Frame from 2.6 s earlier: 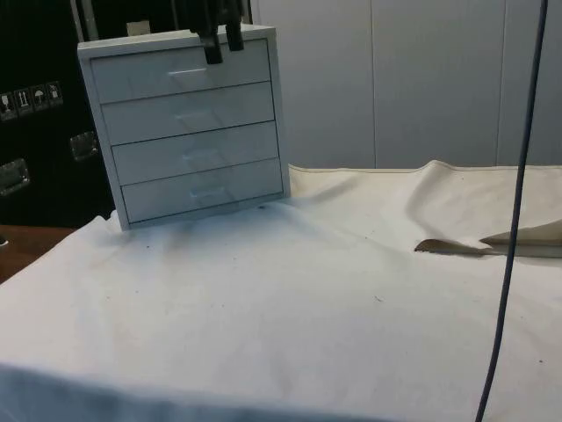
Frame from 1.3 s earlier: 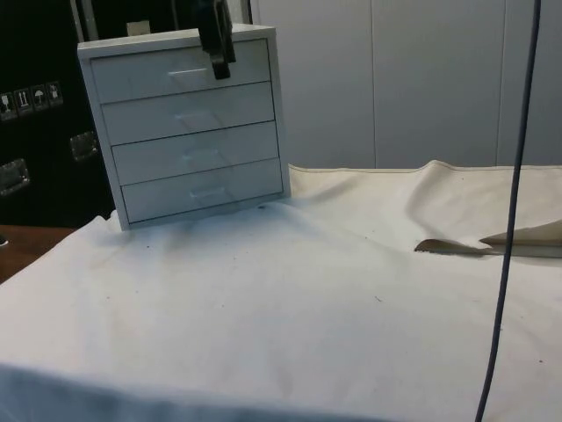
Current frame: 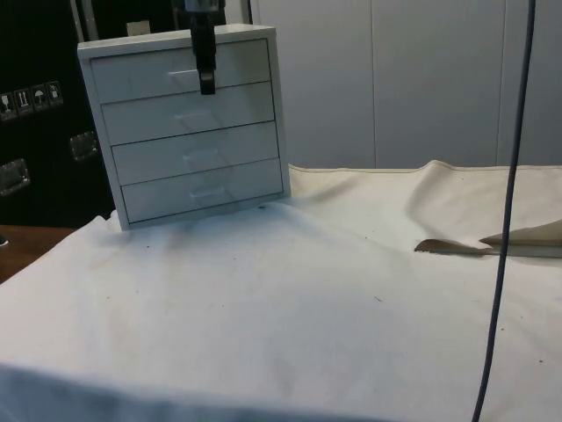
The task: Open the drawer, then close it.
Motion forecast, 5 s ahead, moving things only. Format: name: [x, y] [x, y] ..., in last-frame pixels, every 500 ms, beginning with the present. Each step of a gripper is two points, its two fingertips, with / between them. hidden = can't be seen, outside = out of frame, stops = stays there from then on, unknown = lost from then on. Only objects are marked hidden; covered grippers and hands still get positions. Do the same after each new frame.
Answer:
white metal drawer with handle: [182, 70] [182, 70] [182, 70] [182, 70] [182, 70] [182, 71] [182, 73] [183, 74] [185, 76] [188, 80] [192, 84]
black two-finger gripper: [207, 91]/[207, 69] [204, 87]/[200, 65] [203, 87]/[193, 64] [204, 91]/[192, 65] [205, 98]/[191, 69] [200, 97]/[190, 73] [197, 92]/[191, 80] [197, 94]/[194, 84] [198, 96]/[196, 89] [203, 102]/[201, 95] [209, 111]/[207, 104]

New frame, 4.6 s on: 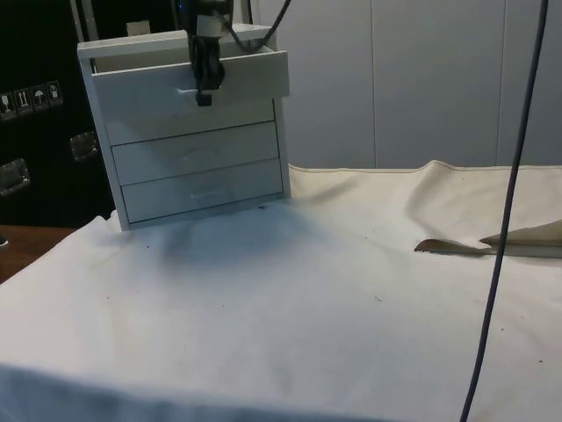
white metal drawer with handle: [189, 81] [193, 85] [195, 88] [195, 92] [196, 95] [196, 96] [196, 97] [196, 97] [196, 97] [196, 97] [192, 89]
black two-finger gripper: [204, 104]/[202, 97] [211, 113]/[208, 106] [212, 117]/[209, 110] [213, 122]/[211, 116] [219, 136]/[212, 118] [226, 155]/[210, 118] [230, 162]/[213, 122] [233, 166]/[217, 127] [226, 152]/[223, 144] [220, 135]/[218, 131] [213, 118]/[212, 113]

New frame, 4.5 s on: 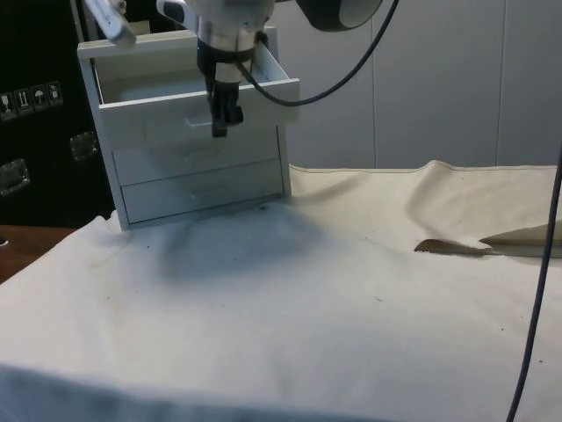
white metal drawer with handle: [196, 97] [192, 89] [189, 82] [185, 75] stops
black two-finger gripper: [220, 135]/[218, 131] [213, 118]/[212, 113] [207, 100]/[205, 96] [200, 82]/[199, 78] [195, 77]/[194, 73] [192, 73]/[192, 69] [191, 68]/[191, 65] [194, 61]/[194, 57] [201, 58]/[201, 54] [205, 64]/[207, 51] [208, 68]/[210, 50]

